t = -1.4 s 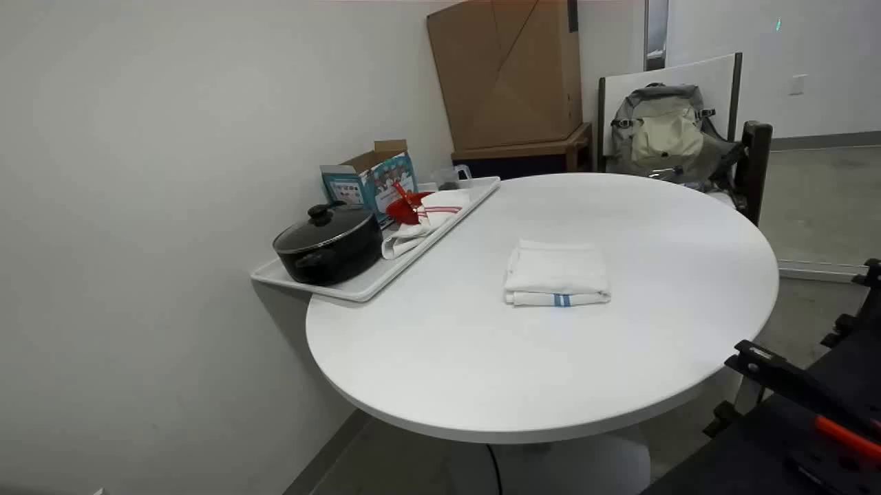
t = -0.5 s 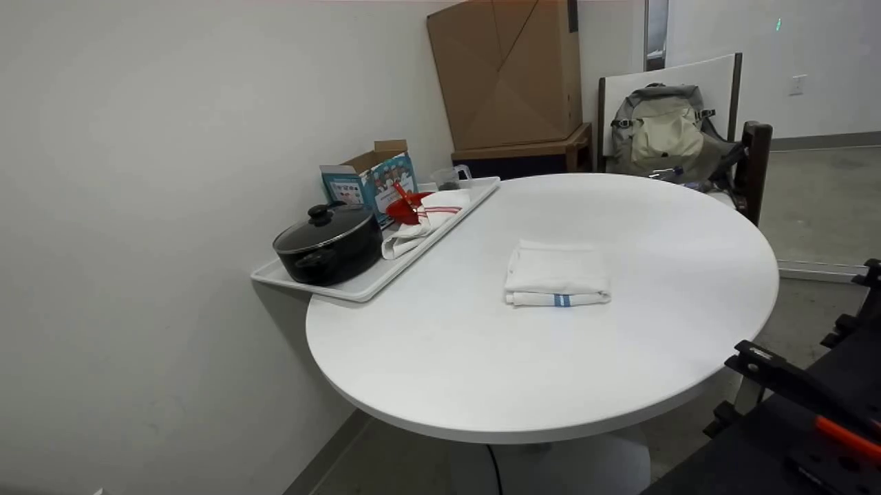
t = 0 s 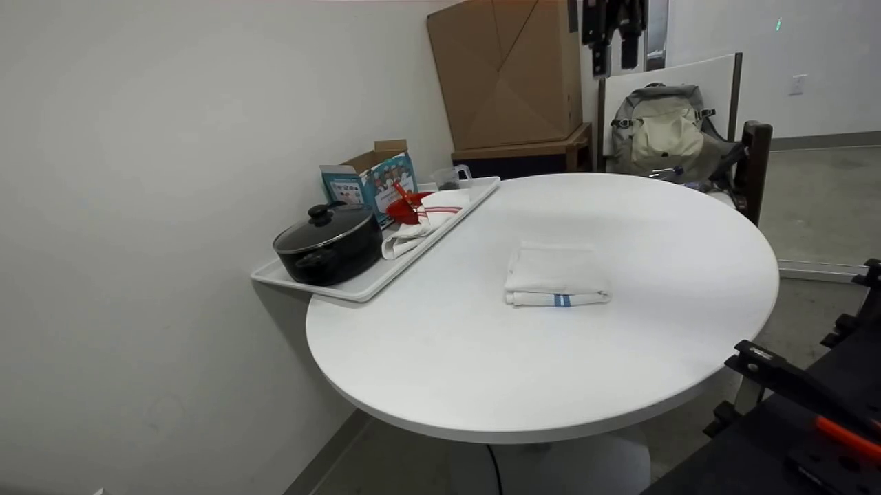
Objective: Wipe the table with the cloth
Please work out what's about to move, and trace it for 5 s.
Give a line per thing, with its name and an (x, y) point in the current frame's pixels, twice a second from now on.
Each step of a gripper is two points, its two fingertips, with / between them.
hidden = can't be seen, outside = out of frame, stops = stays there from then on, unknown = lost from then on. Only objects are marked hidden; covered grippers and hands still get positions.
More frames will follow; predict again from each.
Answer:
white cloth with blue stripe: (556, 275) (556, 275) (556, 275) (556, 275) (555, 276) (552, 277) (551, 279) (558, 280) (569, 279) (572, 277) (576, 274)
gripper: (630, 68)/(604, 80) (580, 163)/(559, 184) (569, 225)/(552, 252) (570, 251)/(552, 274) (559, 262)/(540, 284) (543, 280)/(534, 291) (540, 288)/(535, 294) (550, 278)/(536, 295) (575, 282)/(564, 301) (578, 294)/(574, 303) (574, 255)/(561, 276)

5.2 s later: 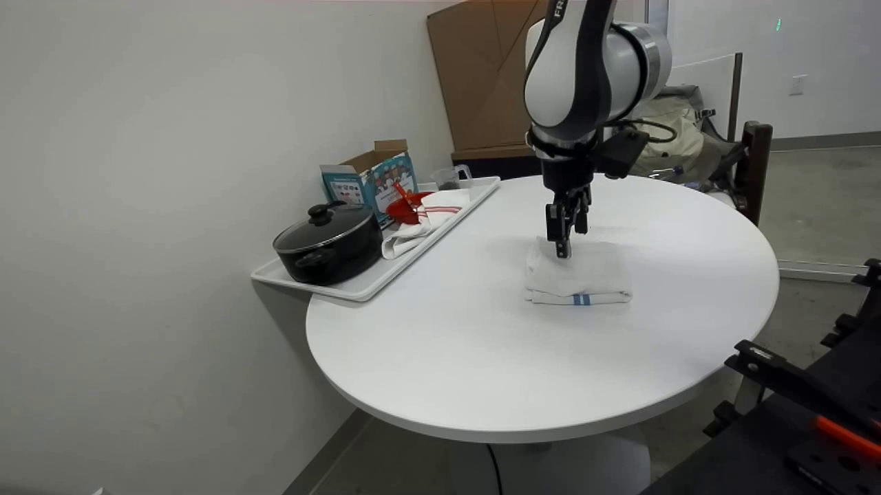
white cloth with blue stripe: (577, 274) (577, 274) (577, 274) (577, 274) (577, 274) (568, 293) (559, 312) (550, 325) (537, 330) (515, 310) (518, 289)
gripper: (580, 234)/(565, 259) (603, 243)/(590, 271) (591, 256)/(583, 271) (591, 254)/(576, 280) (581, 269)/(569, 289) (573, 278)/(570, 282) (557, 314)/(556, 318) (546, 337)/(545, 341) (539, 332)/(537, 336) (513, 313)/(511, 316) (517, 283)/(514, 286)

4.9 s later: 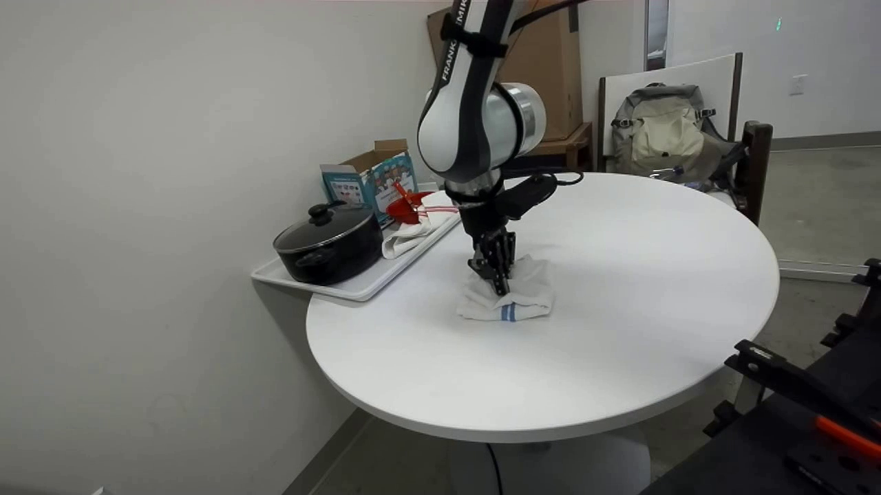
white cloth with blue stripe: (507, 292) (548, 282) (590, 273) (630, 269) (616, 343) (539, 381) (484, 353) (513, 295) (558, 255) (600, 231) (576, 224)
gripper: (509, 292)/(507, 295) (553, 258)/(551, 260) (607, 242)/(604, 244) (629, 272)/(628, 275) (621, 337)/(622, 341) (537, 402)/(539, 407) (460, 321)/(460, 325) (512, 289)/(511, 292) (559, 258)/(558, 260) (603, 233)/(601, 236) (583, 225)/(581, 227)

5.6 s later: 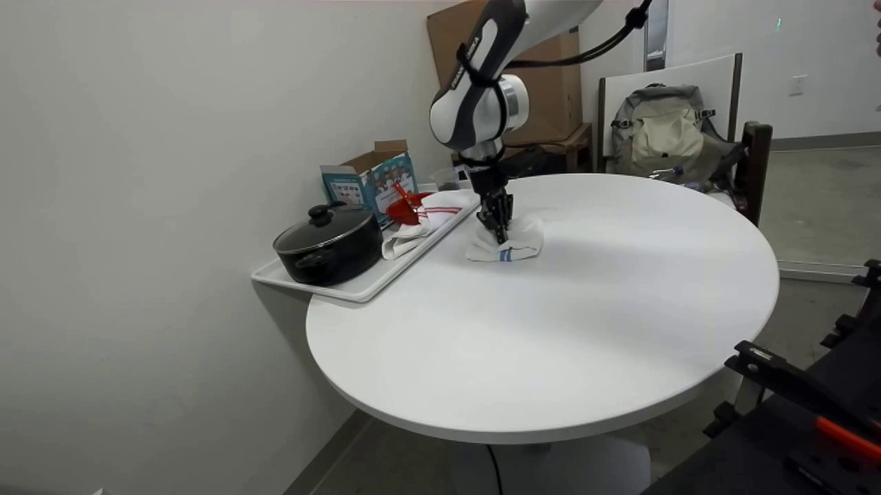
white cloth with blue stripe: (505, 239) (469, 255) (459, 268) (436, 297) (448, 303) (513, 266) (592, 227) (634, 211) (615, 237) (601, 283) (620, 278)
gripper: (510, 241)/(508, 243) (473, 256)/(472, 258) (470, 262)/(470, 263) (435, 302)/(437, 303) (450, 302)/(453, 303) (514, 266)/(517, 267) (601, 224)/(604, 225) (647, 204)/(648, 206) (606, 234)/(609, 235) (597, 278)/(601, 279) (619, 273)/(624, 274)

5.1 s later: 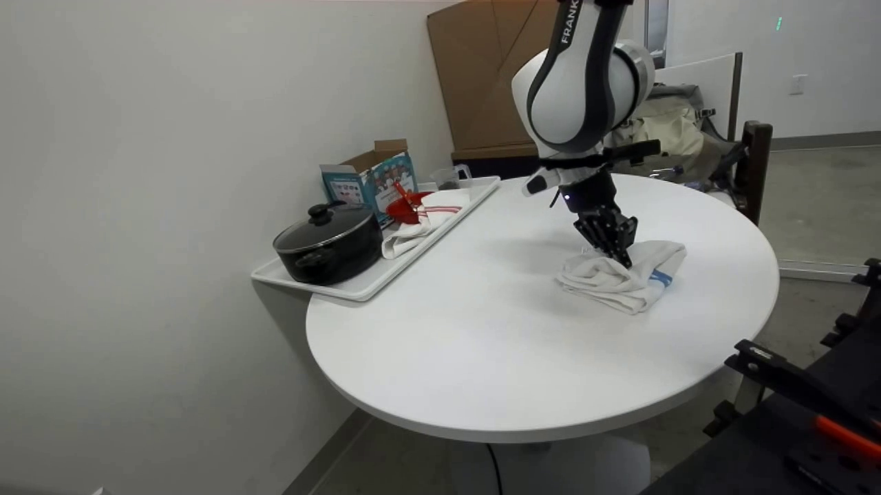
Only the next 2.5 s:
white cloth with blue stripe: (622, 276) (638, 232) (654, 217) (662, 220) stops
gripper: (622, 268)/(626, 269) (636, 220)/(640, 221) (652, 192)/(659, 195) (652, 174)/(664, 178) (641, 135)/(645, 139) (614, 107)/(609, 120)

